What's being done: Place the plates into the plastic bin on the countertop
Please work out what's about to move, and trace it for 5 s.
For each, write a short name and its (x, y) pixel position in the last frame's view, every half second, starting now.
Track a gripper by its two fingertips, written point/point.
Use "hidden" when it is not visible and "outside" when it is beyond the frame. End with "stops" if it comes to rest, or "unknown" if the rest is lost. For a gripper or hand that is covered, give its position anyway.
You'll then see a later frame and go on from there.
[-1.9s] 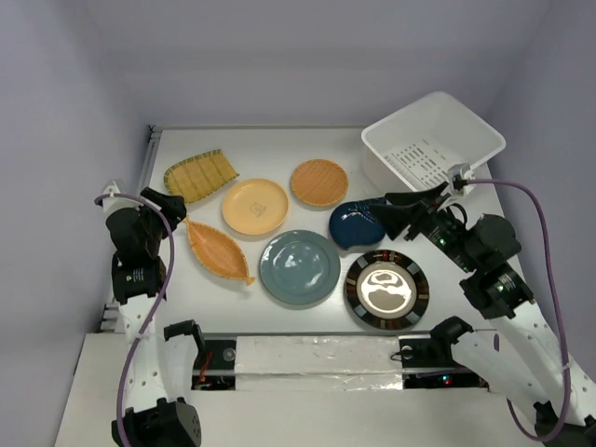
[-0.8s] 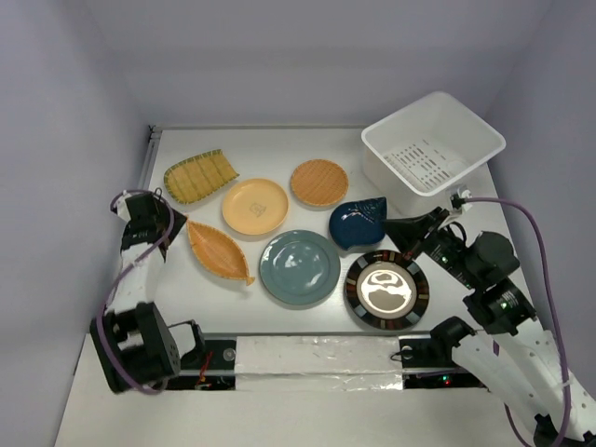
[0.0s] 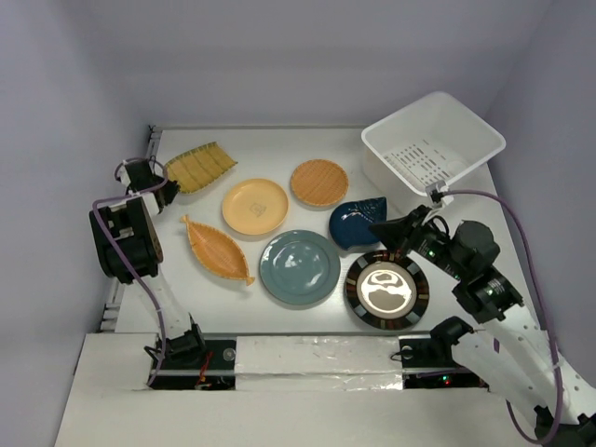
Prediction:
green-rimmed bamboo tray: (198, 168) (229, 171) (259, 182) (285, 201) (329, 165) (404, 139) (418, 154) (422, 164) stops
robot's left gripper: (176, 189)/(177, 186) (156, 146)/(158, 143) (227, 201)/(228, 199) (252, 205)/(253, 204) (245, 191)/(259, 187) (240, 195)/(261, 196) (241, 200)/(263, 201) (240, 200)/(262, 201) (243, 198)/(246, 197) (246, 199)/(248, 199) (245, 201)/(253, 201)
robot's right gripper: (367, 225)/(367, 225) (332, 217)/(349, 211) (304, 178)/(322, 173) (295, 189)/(313, 187) (330, 164)/(335, 165) (438, 131)/(442, 136) (436, 151)/(443, 158) (445, 136)/(460, 149) (328, 202)/(328, 202) (284, 204)/(296, 207) (285, 209)/(285, 209)

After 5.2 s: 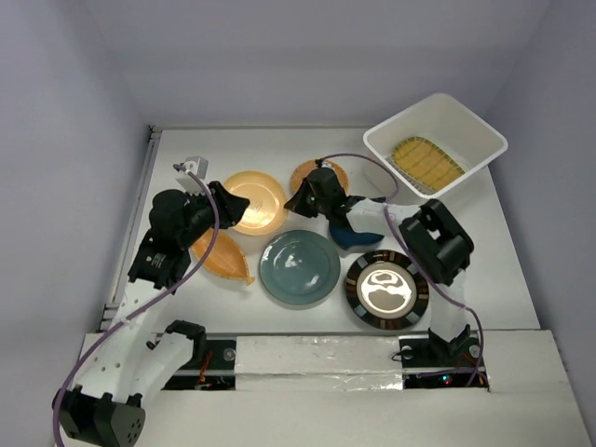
yellow round plate: (254, 203) (390, 110) (433, 145) (424, 166) stops
round woven orange plate: (319, 183) (319, 183) (319, 183) (319, 183) (320, 182) (313, 175) (289, 163) (298, 185) (328, 162) (381, 140) (431, 151)
robot's left gripper: (240, 199)/(248, 199) (234, 195)/(246, 194) (275, 198)/(288, 195) (280, 197)/(297, 191) (293, 195)/(303, 188) (290, 191)/(292, 189) (267, 178)/(268, 176) (271, 190)/(272, 189) (263, 202)/(270, 197) (227, 193)/(248, 193) (223, 210)/(246, 210)
robot's right gripper: (286, 204)/(286, 204) (417, 135)/(417, 135) (460, 163)/(461, 163) (454, 155)/(463, 165) (406, 166)/(415, 173) (362, 179)/(376, 185) (326, 189)/(346, 193) (322, 188)/(337, 191) (322, 178)/(322, 178) (443, 134)/(443, 134) (452, 153)/(454, 155)

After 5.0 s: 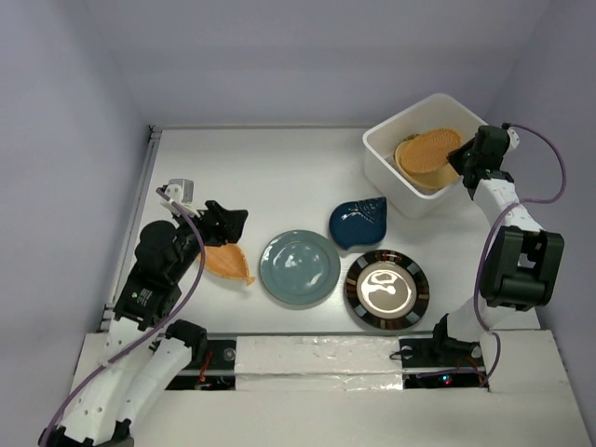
round woven orange plate: (431, 151) (426, 162) stops
leaf-shaped woven orange dish: (217, 250) (217, 250) (217, 250) (218, 251) (214, 255) (347, 119) (437, 134) (432, 151) (431, 156) stops
robot's left gripper: (223, 210)/(246, 210) (225, 210)/(244, 211) (214, 208)/(217, 207) (198, 205)/(206, 203) (197, 205)/(207, 203) (205, 206)/(220, 204) (213, 207)/(230, 207) (216, 208)/(234, 209) (231, 208)/(242, 209) (255, 260)/(258, 258) (252, 272)/(265, 265)
robot's right gripper: (452, 153)/(454, 155) (447, 139)/(447, 139) (277, 219)/(277, 219) (226, 248)/(237, 244) (228, 250)/(228, 250) (357, 135)/(357, 135) (446, 149)/(446, 150) (442, 152)/(449, 162) (423, 156)/(423, 156) (368, 189)/(368, 189) (347, 210)/(348, 209)

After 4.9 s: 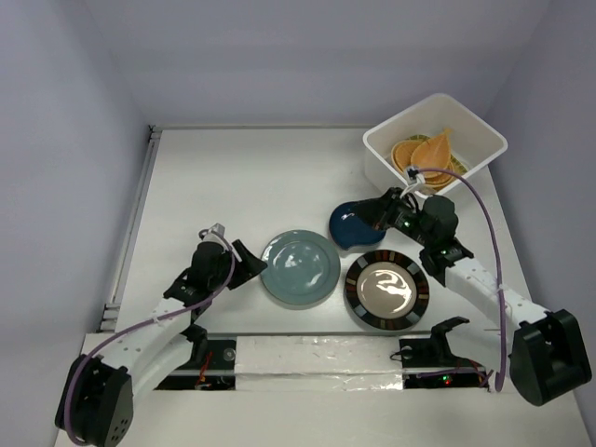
teal round plate: (300, 267) (300, 267) (303, 267) (290, 262) (278, 259) (283, 252) (282, 246) (359, 170) (429, 145) (433, 149) (434, 148)
robot's left gripper: (251, 272)/(265, 264) (260, 271)/(270, 266) (266, 268)/(269, 266) (255, 254)/(257, 253) (248, 244)/(250, 243) (250, 237)/(252, 237) (245, 228)/(247, 228) (231, 224)/(245, 221) (236, 233)/(248, 231) (257, 234)/(260, 234) (287, 232)/(304, 231)
robot's right gripper: (349, 207)/(350, 207) (345, 211)/(346, 210) (344, 212)/(346, 211) (311, 238)/(324, 231) (308, 244)/(324, 241) (302, 247)/(318, 246) (306, 241)/(306, 241) (359, 184)/(359, 184) (456, 147)/(457, 147) (447, 156)/(447, 157) (451, 144)/(469, 165)

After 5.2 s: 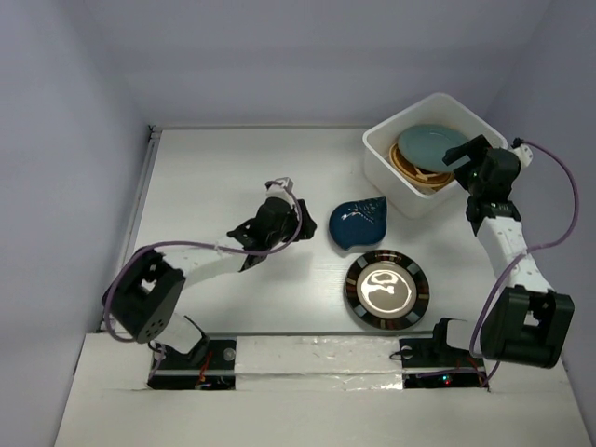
dark blue leaf-shaped dish: (359, 223) (360, 223) (351, 222) (312, 222) (329, 206) (384, 166) (437, 143) (428, 149) (423, 147) stops
beige plate with dark striped rim: (386, 290) (386, 290) (386, 290) (386, 290) (386, 290) (386, 290) (386, 290) (388, 290) (391, 291) (371, 289) (325, 251)
robot's left gripper: (298, 225)/(315, 224) (324, 225)/(339, 224) (332, 222)/(334, 222) (281, 222)/(284, 221) (284, 227)/(288, 226) (304, 252)/(318, 252) (332, 272)/(349, 276) (350, 272)/(364, 275) (358, 274)/(365, 275) (338, 270)/(340, 270) (289, 234)/(291, 234)
robot's right gripper: (451, 150)/(469, 172) (445, 182)/(445, 182) (382, 196)/(390, 199) (336, 217)/(355, 220) (332, 215)/(332, 215) (439, 135)/(441, 136) (453, 150)/(455, 152) (443, 141)/(458, 159) (456, 138)/(472, 160) (402, 188)/(402, 188) (363, 228)/(380, 233)

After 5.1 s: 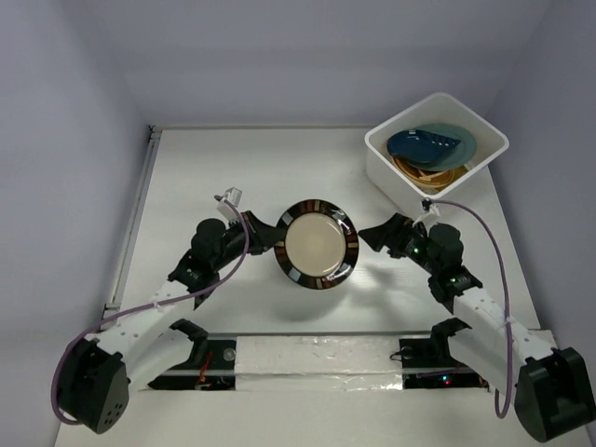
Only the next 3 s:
beige plate with dark striped rim: (316, 244) (315, 248) (354, 191) (414, 150) (432, 146) stops
robot's left gripper: (283, 230)/(286, 230) (283, 232)/(285, 232) (244, 213)/(263, 212) (246, 225)/(266, 224) (248, 226)/(267, 226) (247, 226)/(267, 227) (222, 204)/(246, 207)
robot's right gripper: (358, 232)/(374, 236) (335, 239)/(338, 240) (352, 206)/(353, 206) (452, 139)/(453, 140) (454, 143)/(461, 154) (466, 147)/(478, 165) (459, 179)/(462, 179)

